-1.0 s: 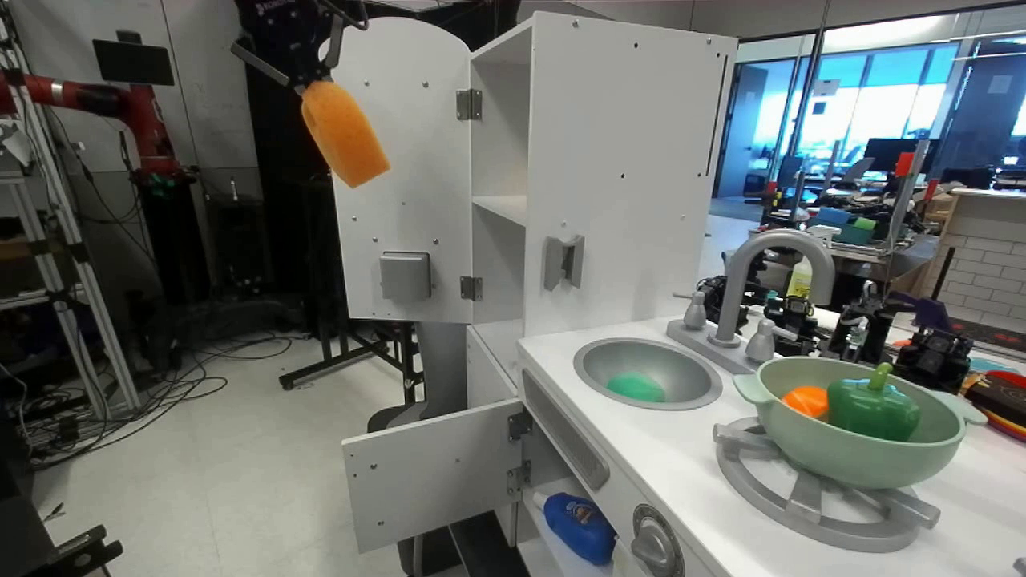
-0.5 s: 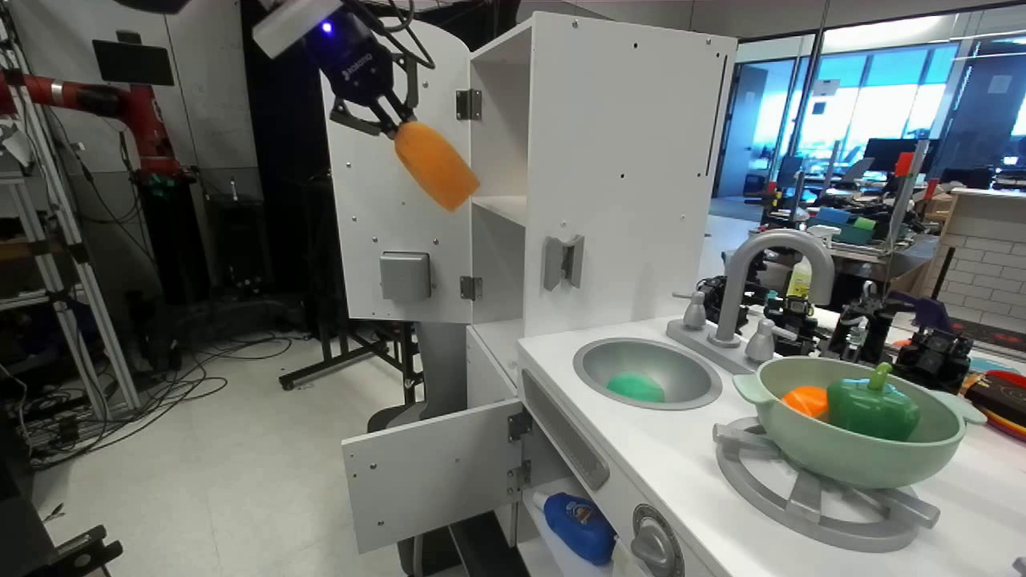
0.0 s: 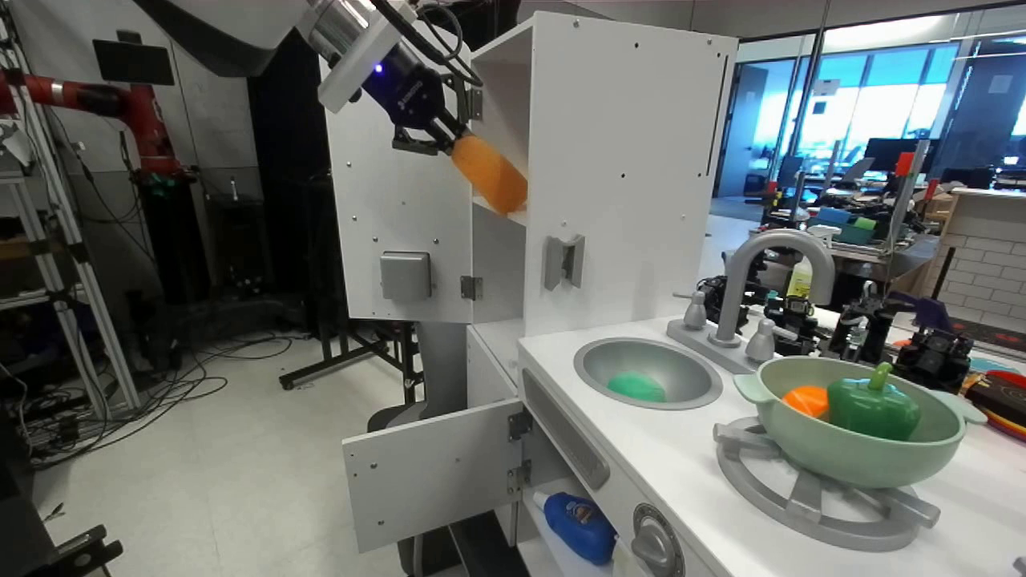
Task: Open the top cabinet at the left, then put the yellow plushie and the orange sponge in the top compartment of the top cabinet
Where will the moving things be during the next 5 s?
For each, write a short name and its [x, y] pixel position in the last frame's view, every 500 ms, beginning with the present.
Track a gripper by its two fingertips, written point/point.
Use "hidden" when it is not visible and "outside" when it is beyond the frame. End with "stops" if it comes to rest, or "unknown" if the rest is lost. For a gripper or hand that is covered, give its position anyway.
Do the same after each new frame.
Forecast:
orange sponge: [489, 173] [500, 173] [507, 172] [515, 181] [520, 187] stops
gripper: [477, 155]/[472, 160] [490, 156]/[486, 161] [495, 153]/[491, 158] [502, 170]/[499, 175] [513, 176]/[506, 186] [520, 163]/[496, 196] [480, 159]/[443, 192] [445, 128]/[394, 152] [371, 95]/[292, 96] outside outside

